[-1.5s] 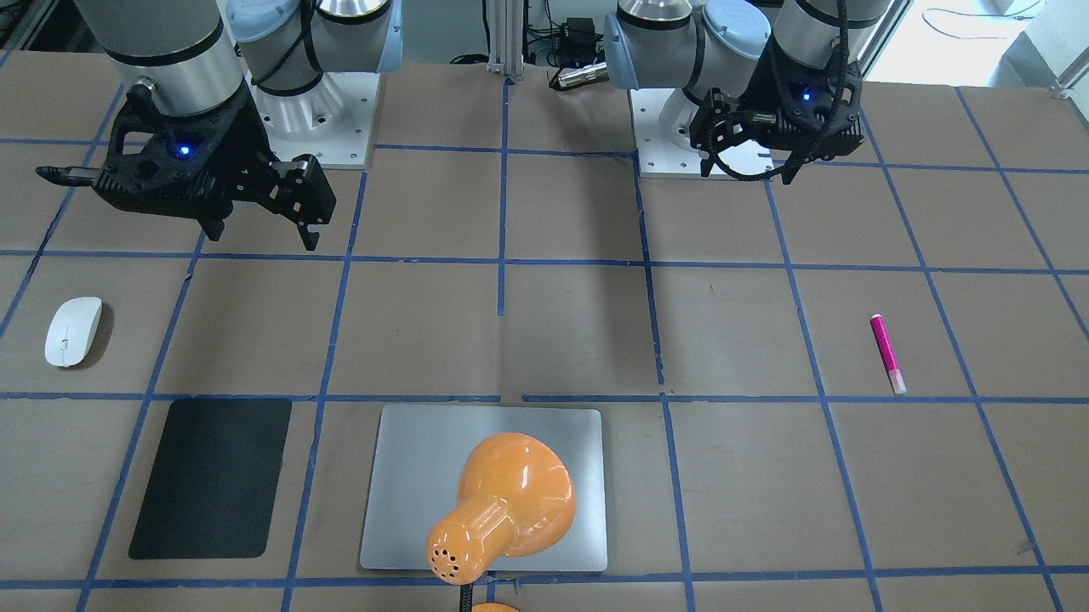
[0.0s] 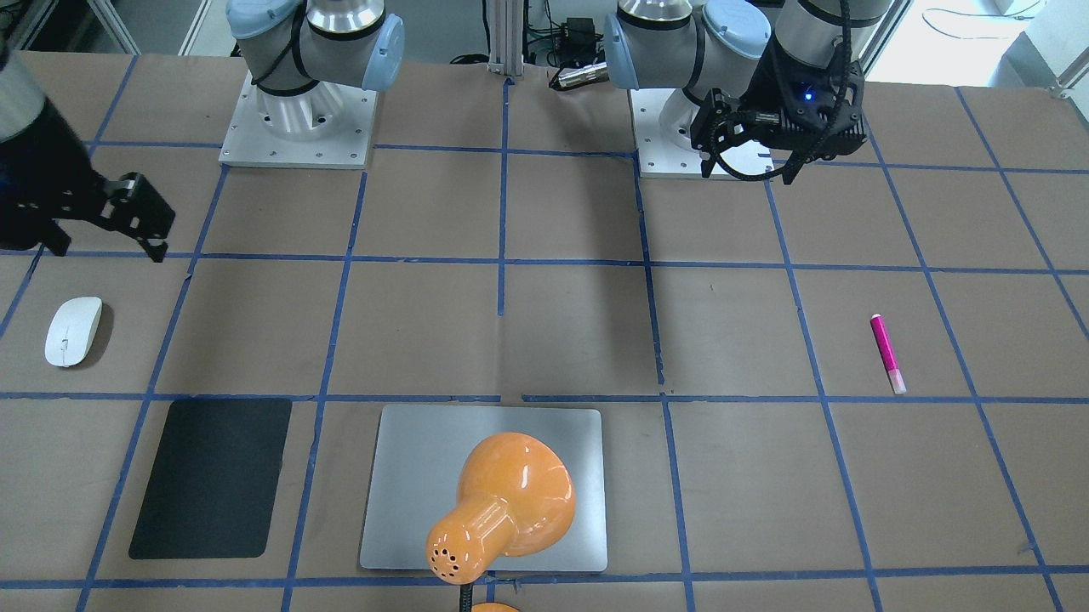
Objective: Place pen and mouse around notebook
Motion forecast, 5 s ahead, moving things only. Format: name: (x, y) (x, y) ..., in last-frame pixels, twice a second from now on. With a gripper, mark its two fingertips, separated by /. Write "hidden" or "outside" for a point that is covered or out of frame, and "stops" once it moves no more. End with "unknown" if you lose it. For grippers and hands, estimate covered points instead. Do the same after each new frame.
white computer mouse: (73, 332) (73, 332) (73, 332) (73, 332) (73, 332) (67, 328) (83, 360) (114, 415) (143, 439) (171, 452) (199, 464)
robot's left gripper: (780, 180)/(706, 174) (780, 184)/(707, 178) (813, 204)/(741, 202) (917, 244)/(850, 249) (935, 280)/(872, 282) (937, 304)/(880, 304) (936, 331)/(881, 328) (921, 346)/(870, 347) (904, 351)/(871, 353) (894, 353)/(877, 354) (891, 353)/(875, 354)
robot's right gripper: (158, 255)/(68, 250) (50, 274)/outside (64, 291)/outside (95, 327)/(33, 334) (103, 332)/(45, 339) (95, 332)/(56, 334) (87, 344)/(44, 347) (139, 405)/(94, 407) (206, 453)/(161, 454) (230, 463)/(188, 464) (239, 468)/(189, 469)

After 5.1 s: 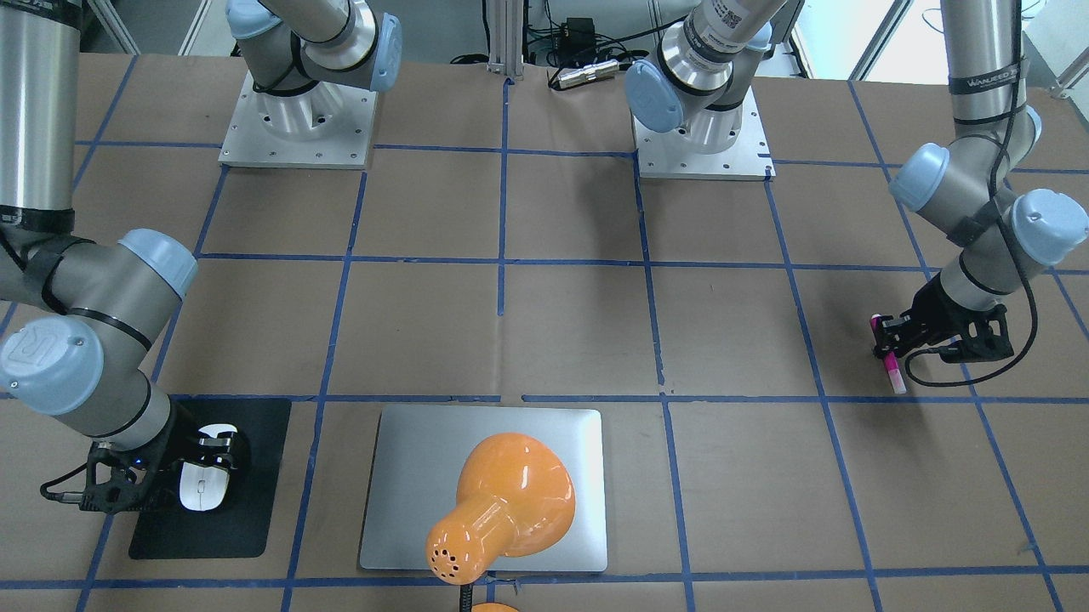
pink pen: (887, 354) (850, 370) (814, 387) (776, 402) (667, 386) (571, 371) (542, 361) (513, 352) (497, 347) stops
robot's left gripper: (890, 354)/(876, 354) (890, 355)/(881, 356) (876, 381)/(866, 383) (776, 401)/(768, 407) (638, 389)/(632, 397) (545, 356)/(540, 364) (505, 335)/(501, 343) (497, 340)/(494, 349) (495, 329)/(486, 353) (529, 328)/(494, 366) (614, 339)/(566, 369)
robot's right gripper: (242, 468)/(182, 469) (224, 437)/(150, 439) (257, 303)/(171, 300) (293, 218)/(203, 214) stops

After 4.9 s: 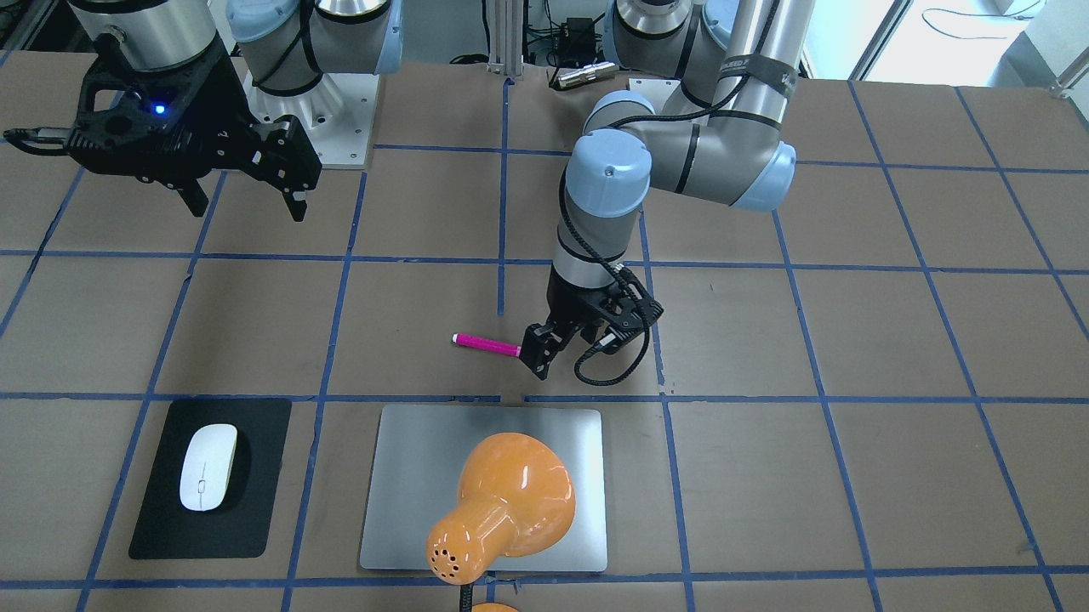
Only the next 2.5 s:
robot's left gripper: (586, 341)/(541, 373) (690, 317)/(632, 341) (757, 235)/(689, 252) (792, 209)/(717, 215) (786, 209)/(711, 210) (783, 206)/(708, 207)

